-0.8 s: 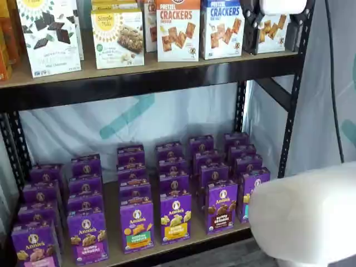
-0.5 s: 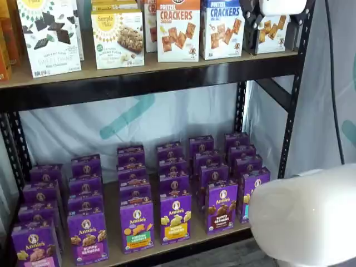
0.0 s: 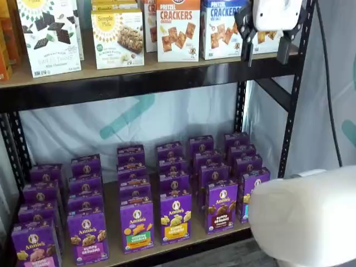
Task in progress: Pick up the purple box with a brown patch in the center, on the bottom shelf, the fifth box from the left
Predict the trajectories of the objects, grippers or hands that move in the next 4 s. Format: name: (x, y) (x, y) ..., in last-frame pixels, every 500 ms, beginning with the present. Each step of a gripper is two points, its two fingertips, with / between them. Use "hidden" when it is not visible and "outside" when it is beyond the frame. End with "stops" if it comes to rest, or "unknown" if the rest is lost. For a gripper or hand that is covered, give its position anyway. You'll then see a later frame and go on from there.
white gripper with black fingers: (247, 66)/(283, 63) (236, 107)/(269, 104) (225, 149)/(255, 145) (216, 179)/(246, 174) (206, 209)/(237, 203) (204, 211)/(233, 204) (203, 211)/(232, 204) (206, 206)/(235, 199) (209, 200)/(236, 194)

